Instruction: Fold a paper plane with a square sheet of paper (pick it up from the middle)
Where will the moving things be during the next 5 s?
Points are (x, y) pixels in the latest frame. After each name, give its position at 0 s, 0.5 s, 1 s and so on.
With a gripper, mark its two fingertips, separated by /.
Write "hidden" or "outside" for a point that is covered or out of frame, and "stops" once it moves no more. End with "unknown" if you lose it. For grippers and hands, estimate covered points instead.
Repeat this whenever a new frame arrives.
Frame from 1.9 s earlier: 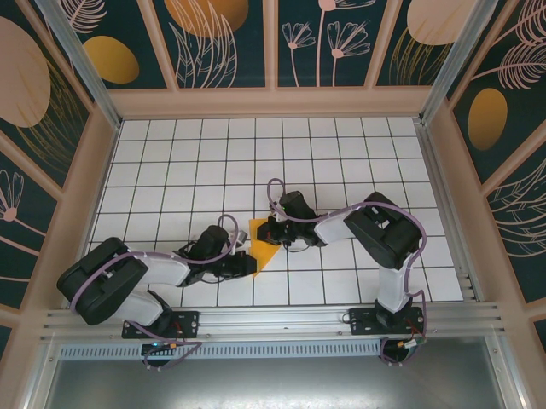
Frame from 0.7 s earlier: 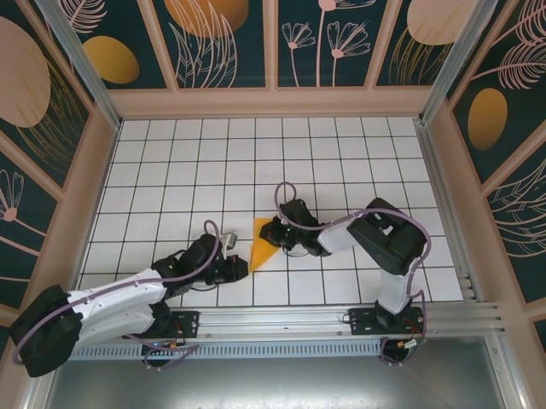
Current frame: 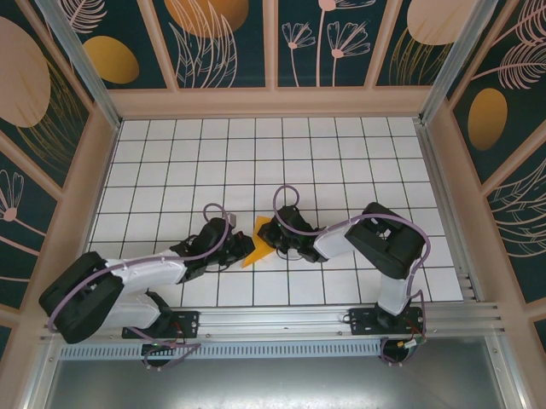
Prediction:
robot's left gripper: (253, 245)/(254, 245) (253, 254)/(253, 253) (253, 255)/(253, 255) (253, 255)/(253, 255) (252, 255)/(253, 255) (251, 255)/(252, 255) (251, 256)/(251, 255) (251, 256)/(251, 256) (251, 256)/(251, 256) stops
robot's right gripper: (260, 233)/(260, 233) (259, 232)/(259, 233) (258, 232)/(259, 232) (261, 235)/(261, 235) (277, 218)/(277, 218) (282, 206)/(282, 206) (257, 237)/(257, 237) (263, 236)/(263, 236) (286, 216)/(286, 216) (266, 222)/(266, 222) (265, 235)/(265, 235)

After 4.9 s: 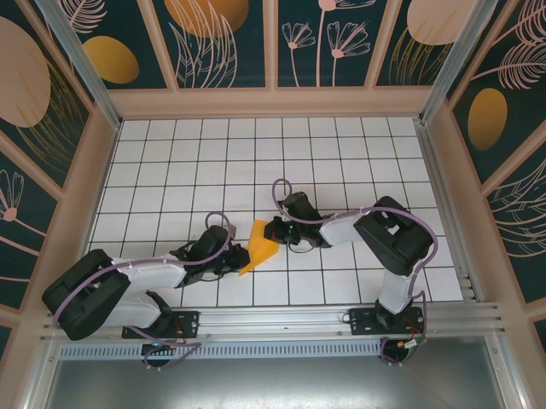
robot's left gripper: (248, 259)/(249, 258) (257, 245)/(258, 245) (261, 246)/(261, 246) (259, 250)/(259, 250) (258, 251)/(258, 251) (252, 265)/(252, 264) (245, 271)/(246, 271) (239, 276)/(240, 276) (231, 272)/(234, 271) (239, 243)/(247, 241) (241, 245)/(249, 244)
robot's right gripper: (265, 234)/(265, 234) (265, 234)/(265, 234) (265, 234)/(265, 234) (263, 233)/(263, 233) (263, 236)/(263, 236) (263, 236)/(263, 236) (263, 236)/(263, 236) (263, 236)/(263, 236) (262, 235)/(262, 235) (269, 220)/(272, 221) (281, 237)/(286, 240)

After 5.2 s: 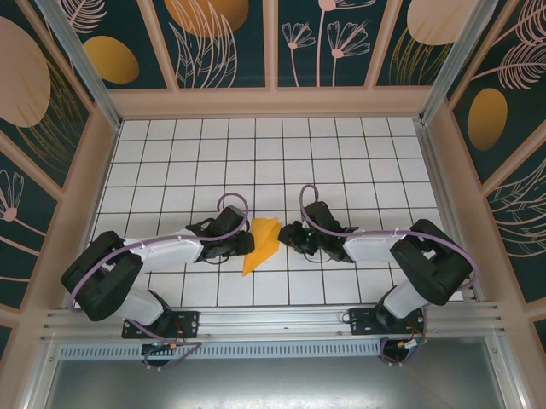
robot's left gripper: (242, 245)/(250, 244) (246, 246)/(254, 244) (246, 247)/(254, 244) (247, 246)/(254, 244) (253, 248)/(258, 244) (253, 248)/(258, 244) (245, 247)/(253, 243) (258, 236)/(260, 236) (258, 244)/(259, 244) stops

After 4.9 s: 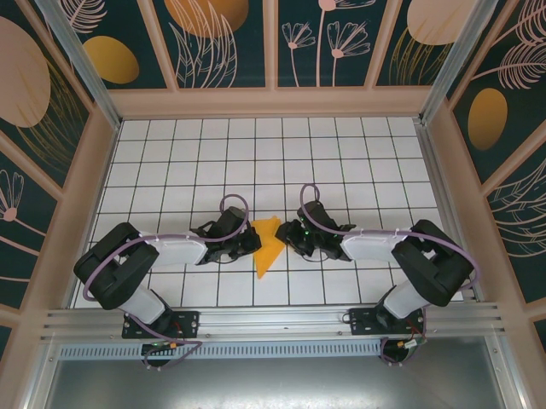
robot's right gripper: (278, 235)/(286, 242) (276, 243)/(284, 249) (276, 245)/(283, 252) (273, 241)/(280, 248) (276, 230)/(284, 236) (277, 236)/(285, 241) (268, 233)/(276, 238) (266, 229)/(273, 234) (266, 233)/(272, 236) (264, 234)/(268, 237) (262, 231)/(262, 231)

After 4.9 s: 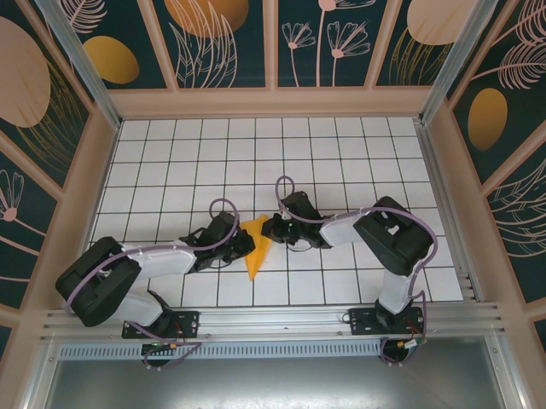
orange folded paper: (256, 241) (270, 217) (316, 213) (281, 226) (262, 228) stops
robot's left gripper: (252, 245)/(253, 244) (233, 228)/(236, 226) (216, 234)/(220, 232) (207, 237)/(211, 235) (209, 242)/(214, 240) (222, 244)/(227, 241) (234, 240)/(241, 236) (238, 236)/(246, 231) (242, 236)/(252, 229) (245, 234)/(256, 226) (235, 228)/(246, 218)
robot's right gripper: (261, 232)/(262, 232) (274, 205)/(274, 205) (308, 191)/(308, 191) (268, 215)/(271, 214) (237, 226)/(257, 221) (280, 219)/(284, 220) (273, 235)/(274, 235) (272, 234)/(273, 234) (277, 237)/(278, 237) stops

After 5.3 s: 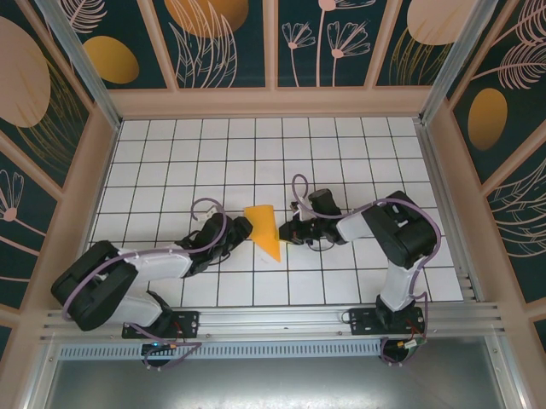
robot's left gripper: (236, 235)/(248, 224) (238, 232)/(251, 222) (237, 235)/(250, 224) (245, 233)/(256, 223) (249, 228)/(260, 218) (256, 227)/(261, 222) (257, 223)/(257, 223) (258, 225)/(258, 224) (259, 225)/(259, 225) (259, 225)/(260, 224) (250, 224)/(258, 216)
robot's right gripper: (277, 237)/(277, 237) (277, 237)/(277, 238) (277, 237)/(278, 237) (277, 237)/(278, 237) (277, 237)/(278, 237) (277, 237)/(278, 237) (277, 223)/(285, 222) (275, 252)/(285, 244) (266, 248)/(274, 240) (267, 241)/(270, 238) (269, 242)/(269, 242)

